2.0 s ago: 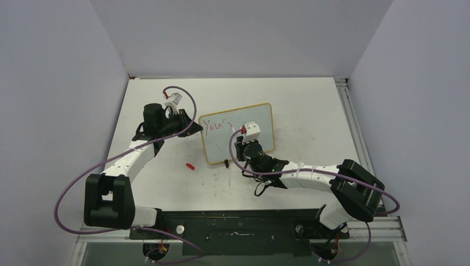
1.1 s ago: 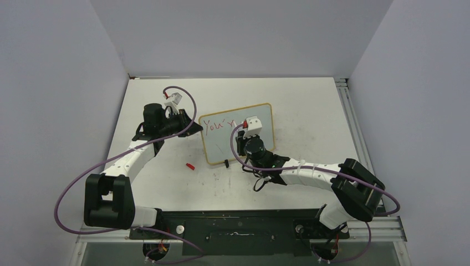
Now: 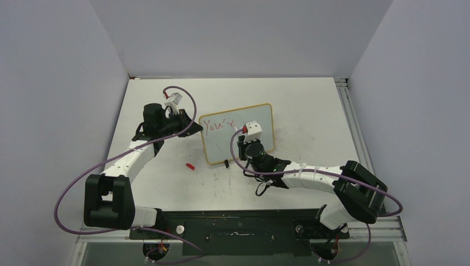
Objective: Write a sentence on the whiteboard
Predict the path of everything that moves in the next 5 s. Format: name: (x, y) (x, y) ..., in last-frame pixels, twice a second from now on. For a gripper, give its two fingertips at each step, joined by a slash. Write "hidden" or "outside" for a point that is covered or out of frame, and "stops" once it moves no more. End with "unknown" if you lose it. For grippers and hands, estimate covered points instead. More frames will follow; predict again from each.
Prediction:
white marker with red tip: (239, 139) (240, 137) (242, 136) (241, 135) (240, 134) (239, 137) (238, 140) (240, 141) (244, 139) (247, 135) (248, 131)
robot's right gripper: (239, 142)/(243, 141) (241, 141)/(244, 140) (242, 139)/(245, 138) (241, 137)/(245, 136) (240, 138)/(244, 137) (238, 140)/(242, 139) (239, 144)/(242, 143) (240, 145)/(243, 144) (244, 144)/(247, 144) (254, 134)/(257, 133) (251, 131)/(254, 130)

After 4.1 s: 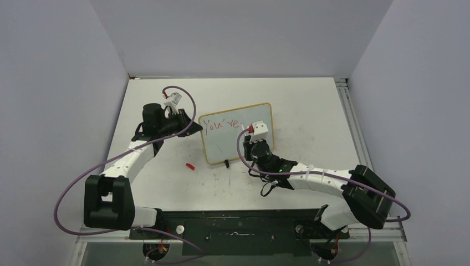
white marker with red tip: (245, 138) (247, 134) (249, 130) (250, 126) (251, 131) (253, 135) (253, 130) stops
robot's right gripper: (245, 142)/(248, 141) (254, 133)/(257, 132) (251, 131)/(254, 130) (250, 132)/(253, 131) (251, 140)/(254, 140) (254, 144)/(257, 143) (254, 138)/(257, 138) (253, 138)/(257, 137) (252, 139)/(255, 138) (253, 141)/(256, 140) (256, 141)/(259, 140)

